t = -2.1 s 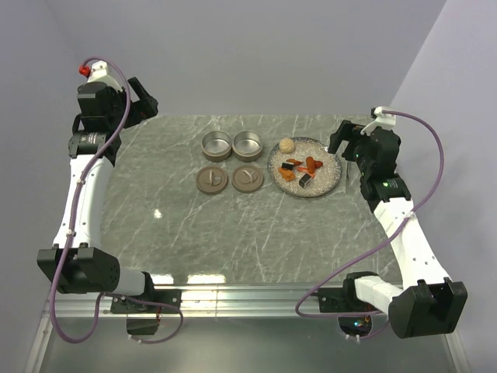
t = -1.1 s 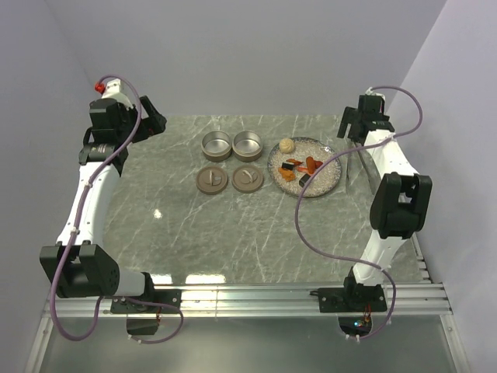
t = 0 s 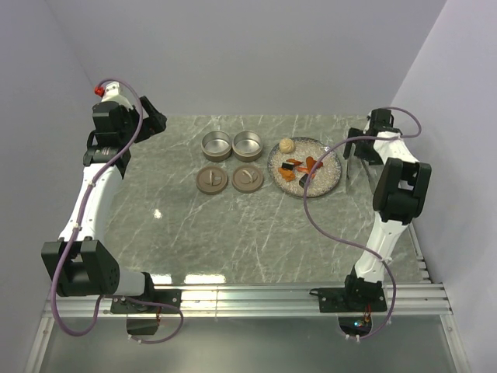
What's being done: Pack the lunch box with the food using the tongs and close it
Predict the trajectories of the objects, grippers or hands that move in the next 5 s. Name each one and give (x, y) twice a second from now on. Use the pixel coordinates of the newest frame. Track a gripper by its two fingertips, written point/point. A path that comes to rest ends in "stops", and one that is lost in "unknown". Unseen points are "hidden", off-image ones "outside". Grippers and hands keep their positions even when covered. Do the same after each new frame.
metal tongs: (357, 166) (357, 166) (357, 166) (356, 165) (355, 164) (369, 125) (349, 118) (320, 137) (315, 146) (312, 150) (311, 153)
robot's left gripper: (140, 127)/(165, 117) (142, 128)/(167, 119) (142, 128)/(167, 118) (142, 128)/(166, 119) (142, 129)/(166, 119) (142, 129)/(166, 119) (143, 132)/(167, 122) (143, 134)/(167, 124) stops
robot's right gripper: (347, 159)/(368, 164) (348, 161)/(366, 165) (348, 156)/(366, 160) (346, 158)/(361, 162) (350, 156)/(360, 159) (362, 125)/(375, 128) (331, 121)/(343, 122) (311, 142)/(323, 142) (307, 148)/(319, 149) (306, 149)/(317, 149) (306, 155)/(317, 156)

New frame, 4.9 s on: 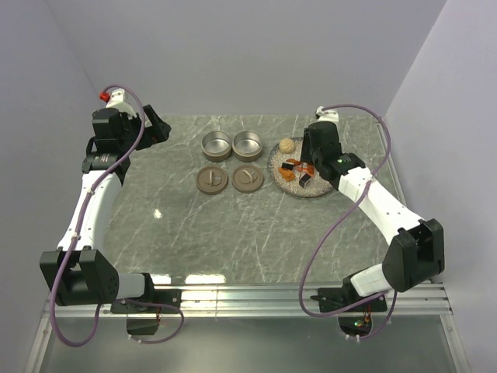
metal tongs: (311, 152) (310, 155) (303, 120) (277, 112) (256, 109) (258, 103) (282, 95) (293, 99) (295, 105) (292, 114) (294, 117)
black sushi roll with white rice: (305, 180) (304, 180) (293, 144) (267, 136) (246, 134) (249, 152) stops
robot's right gripper: (306, 151)/(318, 152) (310, 156)/(313, 156) (301, 122)/(306, 123) (273, 115)/(277, 115) (251, 111)/(258, 111) (248, 107)/(260, 106) (280, 96)/(292, 96) (290, 97)/(302, 97) (291, 104)/(302, 105) (289, 113)/(300, 114) (294, 116)/(296, 116)

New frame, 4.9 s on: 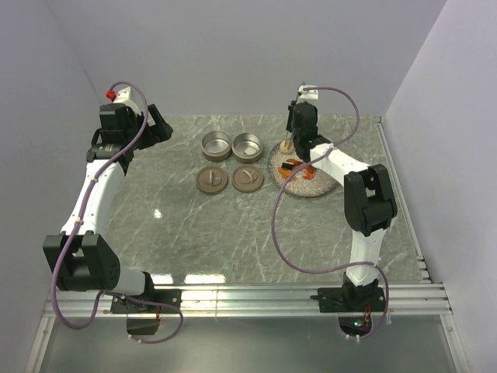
metal tongs: (294, 118) (294, 108) (264, 98) (236, 99) (225, 103) (230, 97) (283, 109) (296, 130) (300, 138) (293, 145) (283, 145)
round beige bun: (287, 146) (287, 140) (255, 132) (228, 134) (218, 141) (213, 144) stops
robot's left gripper: (147, 138)/(171, 129) (147, 138)/(171, 129) (147, 137)/(171, 128) (146, 138)/(171, 130) (149, 141)/(173, 133) (149, 141)/(173, 133) (151, 143)/(175, 135) (156, 145)/(180, 138) stops
robot's right gripper: (293, 115)/(297, 116) (294, 112)/(296, 112) (267, 91)/(269, 91) (229, 105)/(230, 105) (220, 102)/(230, 101) (225, 99)/(235, 98) (282, 108)/(293, 107) (295, 134)/(306, 135) (297, 139)/(308, 140) (290, 145)/(301, 145) (285, 148)/(295, 147)

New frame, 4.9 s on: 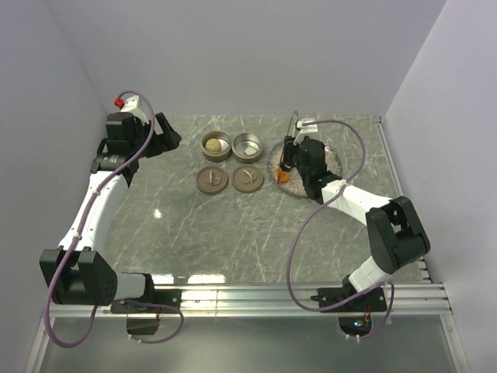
metal tongs: (287, 145) (264, 148) (269, 165) (270, 170) (270, 170) (270, 170) (269, 172) (265, 171) (283, 151) (338, 164) (362, 173)
robot's left gripper: (156, 145)/(180, 137) (157, 145)/(181, 137) (156, 144)/(181, 137) (156, 147)/(181, 139) (156, 149)/(181, 142) (156, 149)/(181, 142) (156, 149)/(181, 142) (156, 149)/(180, 142) (156, 151)/(180, 143) stops
robot's right gripper: (285, 147)/(296, 146) (291, 145)/(294, 144) (276, 127)/(288, 123) (257, 165)/(269, 157) (251, 187)/(262, 179) (250, 177)/(261, 170) (254, 180)/(259, 176) (258, 176)/(258, 176) (271, 156)/(271, 156) (331, 155)/(331, 155) (352, 169)/(352, 169)

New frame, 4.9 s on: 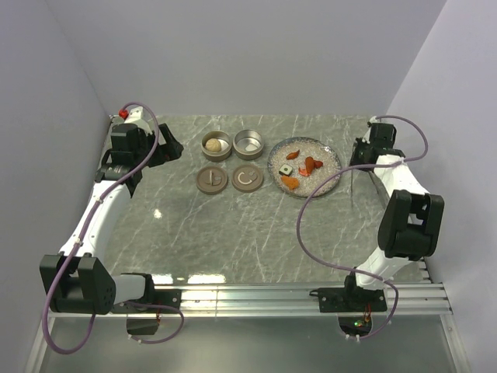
metal tongs: (363, 171) (358, 181) (356, 188) (355, 195) (354, 197) (354, 198) (358, 185) (348, 149) (313, 132) (301, 144) (302, 153)
robot's right gripper: (351, 165)/(351, 165) (348, 183)/(348, 183) (348, 181)/(357, 183) (345, 173)/(367, 178) (344, 193)/(364, 197) (346, 186)/(362, 189) (355, 177)/(363, 178) (347, 139)/(354, 139) (307, 124)/(314, 124) (293, 139)/(302, 137) (296, 146)/(306, 144)

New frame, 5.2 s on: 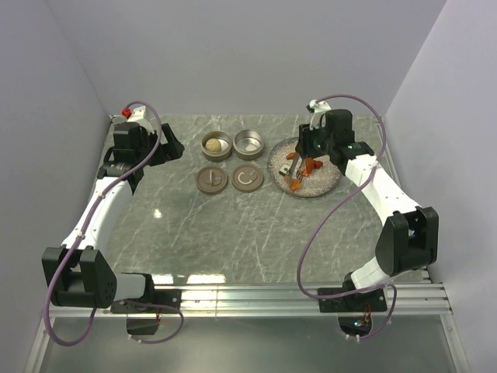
metal tongs: (301, 155) (301, 158) (297, 129) (269, 121) (255, 116) (258, 119) (262, 114) (279, 114) (292, 132) (292, 143) (291, 145)
orange fried food piece: (294, 183) (294, 183) (287, 150) (257, 142) (246, 137) (251, 142) stops
robot's right gripper: (296, 149)/(305, 146) (296, 152)/(303, 150) (291, 121)/(298, 119) (258, 110)/(265, 108) (251, 111)/(257, 110) (253, 111)/(261, 109) (254, 110)/(264, 108) (281, 94)/(292, 93) (288, 133)/(299, 132) (288, 136)/(299, 136) (285, 138)/(296, 138)

